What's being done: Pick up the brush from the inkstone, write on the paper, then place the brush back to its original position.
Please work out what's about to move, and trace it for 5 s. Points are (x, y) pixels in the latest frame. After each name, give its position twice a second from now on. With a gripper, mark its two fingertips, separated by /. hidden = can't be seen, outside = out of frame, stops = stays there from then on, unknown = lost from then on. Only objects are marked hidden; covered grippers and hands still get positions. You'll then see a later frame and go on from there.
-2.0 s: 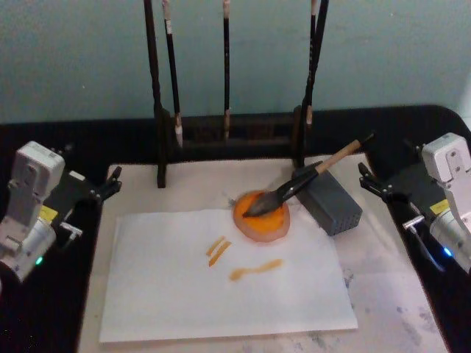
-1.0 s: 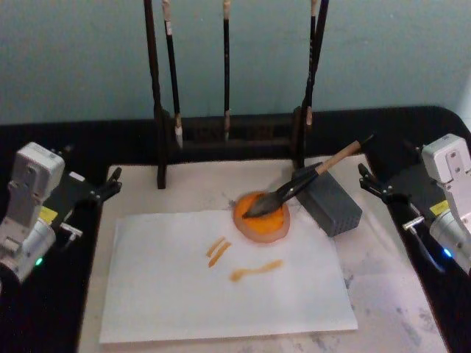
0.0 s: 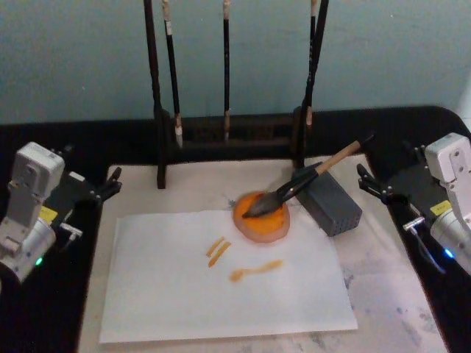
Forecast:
robot's right gripper: (359, 164)/(402, 140) (354, 163)/(396, 145) (359, 160)/(394, 161) (355, 152)/(383, 162) (342, 143)/(367, 156) (344, 139)/(367, 156) (333, 137)/(355, 154) (328, 133)/(350, 150) (329, 133)/(351, 150) (331, 135)/(347, 147) (337, 140)/(343, 144)

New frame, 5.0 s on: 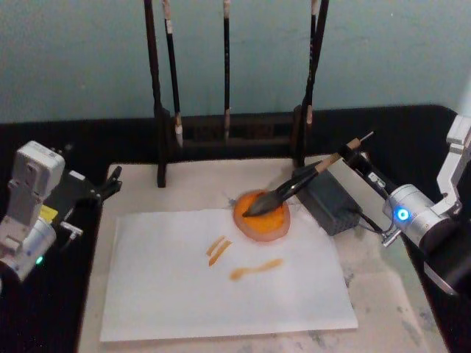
large calligraphy brush with wooden handle: (305, 176) (305, 175) (308, 168) (309, 153) (302, 145) (291, 143) (275, 140) (248, 138) (227, 145) (210, 158) (199, 167)
robot's right gripper: (337, 140)/(343, 144) (338, 141)/(343, 144) (337, 130)/(342, 133) (328, 111)/(334, 112) (311, 99)/(317, 98) (292, 98)/(299, 95) (276, 92)/(283, 88) (246, 87)/(253, 83) (218, 97)/(225, 93) (202, 111)/(209, 107) (190, 121)/(197, 117)

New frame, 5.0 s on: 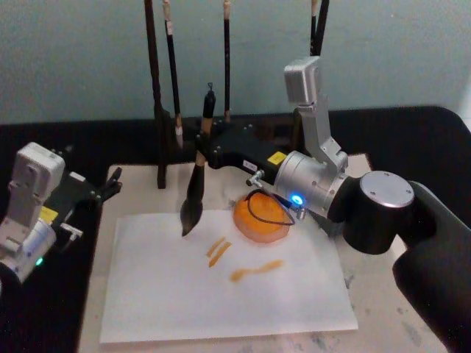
large calligraphy brush with wooden handle: (199, 167) (198, 171) (207, 168) (215, 166) (223, 163) (229, 159) (235, 142) (266, 133) (293, 145) (303, 152) (303, 155)
robot's right gripper: (190, 121)/(197, 117) (188, 130)/(194, 126) (196, 131)/(203, 126) (207, 128)/(214, 124) (219, 124)/(226, 120) (222, 118)/(229, 113) (233, 96)/(241, 92) (272, 85)/(279, 83) (320, 94)/(326, 95) (332, 105)/(336, 108) (329, 113)/(334, 116)

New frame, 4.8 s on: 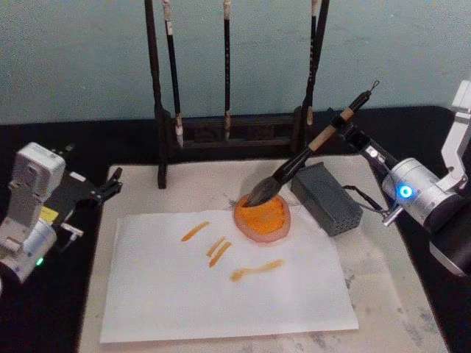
large calligraphy brush with wooden handle: (303, 154) (302, 157) (302, 160) (301, 163) (300, 166) (300, 169) (301, 172) stops
robot's right gripper: (331, 110)/(335, 113) (330, 118)/(334, 121) (330, 124)/(334, 128) (328, 127)/(332, 131) (330, 130)/(334, 134) (332, 134)/(335, 138) (330, 131)/(336, 139) (325, 125)/(339, 143) (324, 124)/(342, 147) (335, 134)/(353, 156) (339, 139)/(363, 156)

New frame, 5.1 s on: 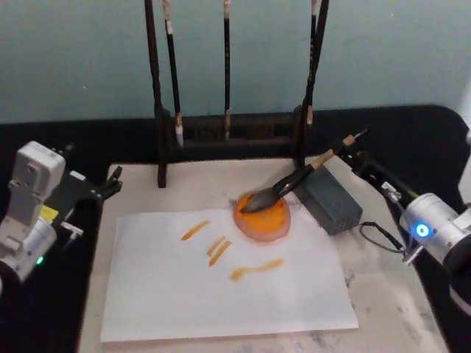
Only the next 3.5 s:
robot's right gripper: (335, 139)/(363, 152) (314, 141)/(358, 136) (319, 152)/(363, 145) stops

